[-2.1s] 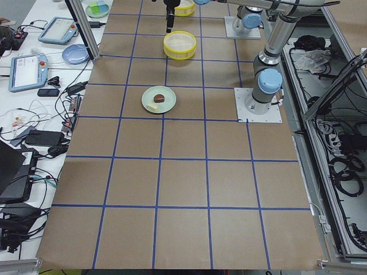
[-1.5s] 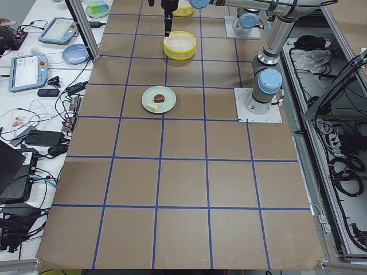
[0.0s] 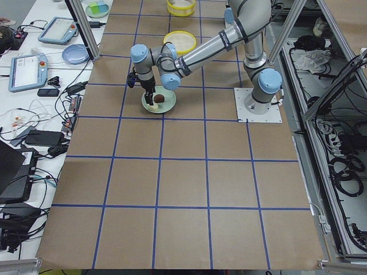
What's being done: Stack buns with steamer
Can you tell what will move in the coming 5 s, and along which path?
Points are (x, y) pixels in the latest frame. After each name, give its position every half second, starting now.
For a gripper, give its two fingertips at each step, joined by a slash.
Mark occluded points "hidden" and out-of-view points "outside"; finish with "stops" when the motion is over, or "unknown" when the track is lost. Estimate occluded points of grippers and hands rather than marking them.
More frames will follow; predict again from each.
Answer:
pale cream bun: (153, 107) (153, 107) (153, 107) (153, 100) (155, 87) (158, 73) (170, 49) (174, 46) (178, 44) (181, 42) hidden
robot's left gripper: (152, 105)/(154, 93) (152, 111)/(154, 99) (153, 112)/(154, 101) (156, 109)/(156, 106) (154, 103)/(154, 102) (159, 75)/(159, 74) (170, 51)/(170, 50) (177, 41)/(176, 40) (181, 41)/(180, 39) (181, 42)/(177, 33) (170, 49)/(169, 39)
robot's right gripper: (176, 0)/outside (179, 2)/outside outside outside outside outside outside outside outside outside outside

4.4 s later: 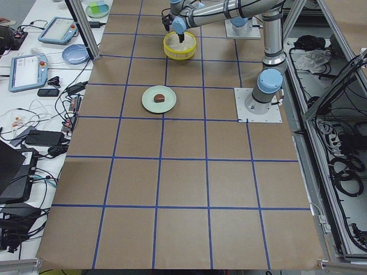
brown bun: (159, 98) (159, 98) (159, 98) (159, 98) (159, 98) (159, 98) (159, 98) (161, 80) (163, 62) (166, 45) (174, 36)
yellow steamer tier: hidden hidden (177, 21) (177, 25) (179, 30) (179, 34) stops
robot's left gripper: (181, 43)/(178, 34) (172, 46)/(171, 36) (161, 69)/(162, 58) (158, 92)/(159, 80) (156, 99)/(156, 87) (157, 102)/(158, 90) (158, 100)/(159, 96) (156, 94)/(157, 92) (158, 71)/(158, 70) (168, 41)/(168, 40) (176, 31)/(176, 30)
robot's right gripper: outside outside (177, 10)/(177, 10) (179, 22)/(178, 21) (179, 27)/(178, 26) (179, 28)/(179, 27) (179, 28)/(179, 27) (179, 29)/(179, 28) (179, 29)/(179, 28) (176, 21)/(174, 14) outside

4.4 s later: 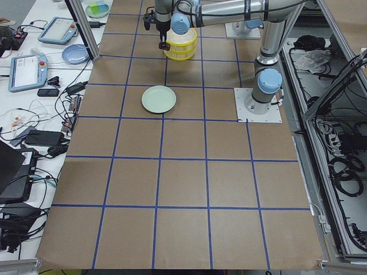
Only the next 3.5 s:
brown bun: (165, 46) (173, 37) (180, 29) (179, 32) (177, 35) stops
robot's left gripper: (165, 45)/(165, 44) (175, 32)/(175, 31) (179, 31)/(179, 30) (180, 34)/(178, 27) (173, 34)/(172, 24) (168, 38)/(168, 26) (169, 33)/(169, 21) (172, 33)/(172, 21)
robot's right gripper: (177, 25)/(176, 19) outside outside outside stops

